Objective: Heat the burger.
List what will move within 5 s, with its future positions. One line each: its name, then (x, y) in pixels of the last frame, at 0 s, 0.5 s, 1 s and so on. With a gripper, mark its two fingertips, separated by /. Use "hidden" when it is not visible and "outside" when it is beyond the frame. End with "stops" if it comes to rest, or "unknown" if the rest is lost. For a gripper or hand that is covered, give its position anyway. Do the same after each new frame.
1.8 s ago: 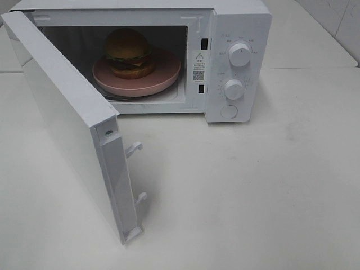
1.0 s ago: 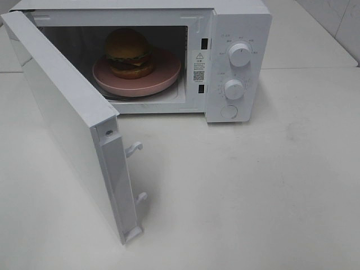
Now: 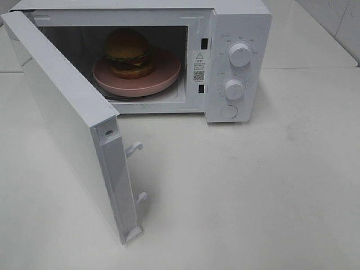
white microwave door: (79, 121) (79, 121) (79, 121) (79, 121) (79, 121) (79, 121) (79, 121) (79, 121) (81, 119) (92, 108) (103, 97)

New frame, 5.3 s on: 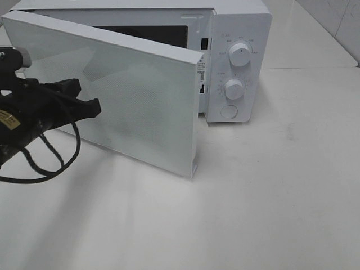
white microwave door: (109, 91) (113, 80) (115, 71) (115, 67) stops
left gripper: (74, 83)/(78, 86) (107, 72)/(111, 74) (137, 62)/(141, 64) (160, 61)/(165, 63) (164, 69)/(169, 72) (176, 122)/(177, 126) (164, 174)/(160, 180) (83, 164)/(77, 170) (21, 139)/(15, 146) outside outside

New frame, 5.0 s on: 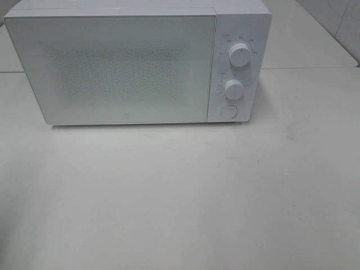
right gripper: outside outside outside outside outside outside outside outside outside (343, 94)/(345, 86) (329, 87)/(332, 79)

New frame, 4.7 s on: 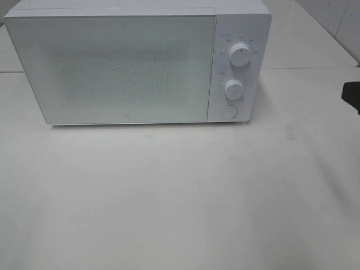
right gripper: (343, 94)/(345, 86) (320, 82)/(323, 75) (293, 87)/(296, 81) (265, 101)/(273, 96) (247, 112)/(276, 111) (232, 104)/(266, 103) (221, 94)/(258, 93) (217, 86)/(253, 86) (215, 86)/(251, 86) (221, 88)/(245, 88) (224, 89)/(244, 89)

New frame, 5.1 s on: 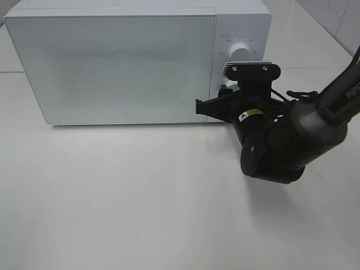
right gripper: (224, 89)/(244, 89) (224, 87)/(243, 91) (226, 83)/(241, 95) (230, 81)/(237, 99) (233, 80)/(233, 99) (233, 80)/(233, 99) (233, 79)/(233, 101) (233, 79)/(232, 107) (232, 84)/(230, 116) (224, 92)/(217, 111) (236, 150)/(235, 165)

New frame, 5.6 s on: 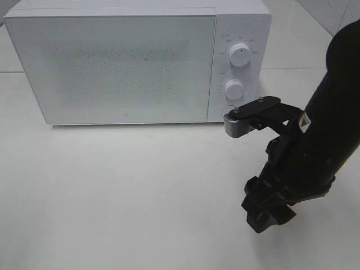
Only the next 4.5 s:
right gripper: (249, 221)/(257, 229) (294, 202)/(304, 217) outside outside outside outside outside outside (326, 66)/(328, 57) (301, 76)/(304, 68)

